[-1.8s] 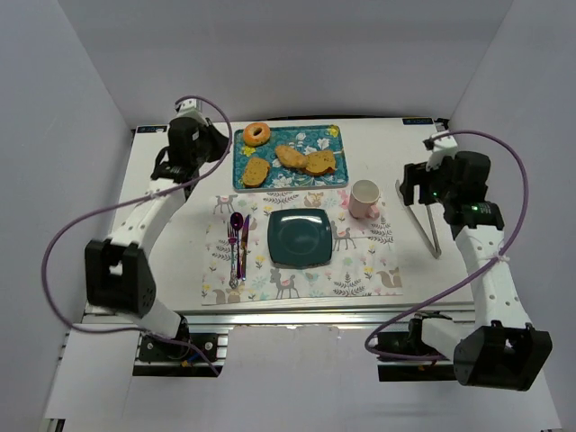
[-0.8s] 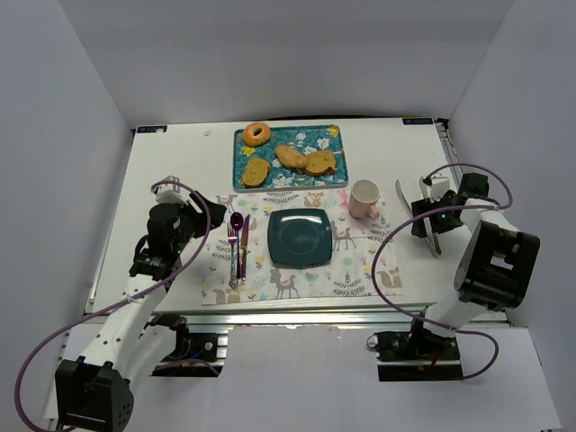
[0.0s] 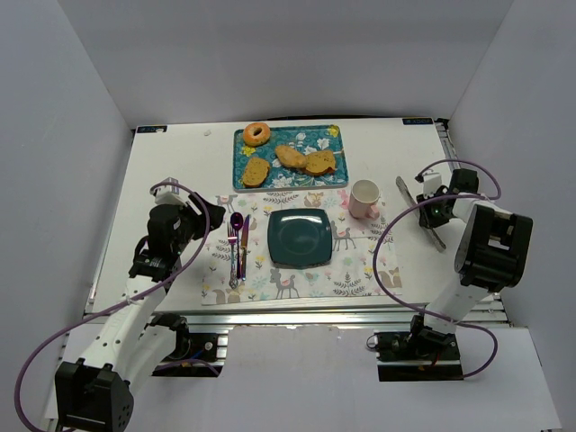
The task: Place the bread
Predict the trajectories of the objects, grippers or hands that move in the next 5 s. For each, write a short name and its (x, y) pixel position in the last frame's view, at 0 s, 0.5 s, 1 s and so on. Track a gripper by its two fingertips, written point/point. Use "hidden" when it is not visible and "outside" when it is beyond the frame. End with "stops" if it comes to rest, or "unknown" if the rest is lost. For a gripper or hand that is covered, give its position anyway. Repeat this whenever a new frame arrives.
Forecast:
metal tongs: (420, 213) (418, 153) (377, 148) (345, 148) (344, 161) (339, 167) (335, 169) (334, 169) (331, 170) (330, 170) (336, 164)
robot's right gripper: (422, 223)/(426, 222) (418, 161)/(419, 161) (358, 157)/(363, 153) (349, 156)/(354, 151) (350, 169)/(353, 161) (351, 176)/(353, 166) (351, 174)/(353, 163) (348, 176)/(350, 165) (347, 176)/(348, 167) (349, 172)/(349, 167) (355, 163)/(356, 158)

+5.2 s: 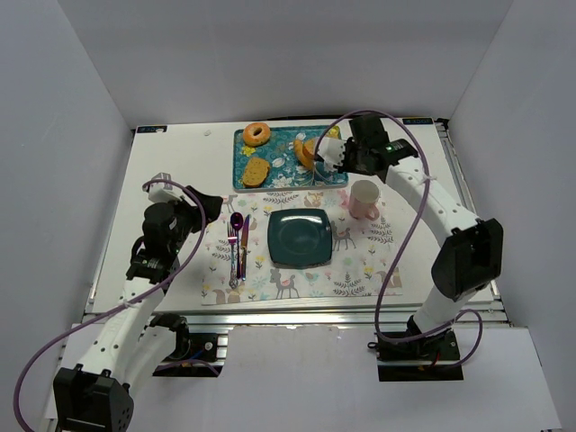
metal tongs: (340, 159) (334, 198) (328, 231) (326, 206) (322, 170) (322, 155) (323, 158) (326, 161) (323, 169) stops
bread slice: (320, 149) (308, 194) (297, 230) stops
robot's right gripper: (359, 164)/(359, 159) (347, 228)/(346, 222) (345, 238)/(344, 227) (343, 237)/(342, 226) (328, 165)/(333, 160) (324, 162)/(332, 160) (323, 164)/(332, 164) (326, 168)/(335, 169) (323, 174)/(332, 176) (321, 178)/(331, 180) (323, 179)/(328, 180)

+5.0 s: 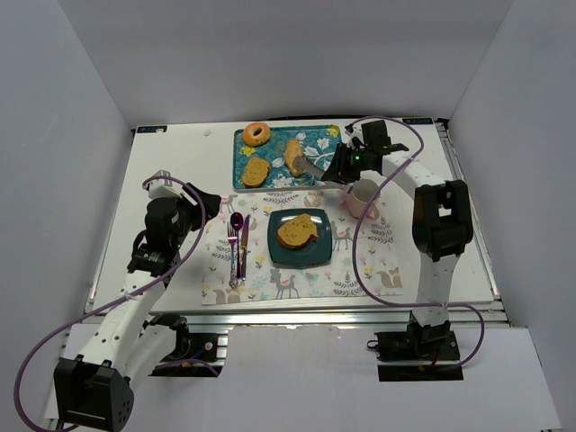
metal tongs: (321, 173) (325, 178) (348, 219) (350, 243) (352, 239) (351, 235) (352, 234) (357, 216) (362, 186) (398, 194) (419, 204)
oblong bread roll: (293, 157) (287, 165) (295, 219) (311, 250) (311, 247) stops
robot's left gripper: (202, 205)/(218, 196) (202, 203)/(218, 195) (205, 202)/(220, 194) (208, 202)/(223, 195) (206, 201)/(221, 194) (208, 202)/(223, 195) (208, 202)/(223, 195) (209, 201)/(224, 194) (217, 199)/(219, 198) (227, 200)/(229, 199) (241, 200)/(247, 198)
robot's right gripper: (323, 179)/(328, 180) (327, 178)/(330, 177) (362, 224)/(363, 218) (373, 240)/(372, 234) (372, 241)/(370, 228) (370, 237)/(368, 224) (370, 236)/(368, 222) (373, 239)/(371, 226) (367, 190)/(367, 190) (428, 194)/(429, 194) (412, 213)/(436, 214)

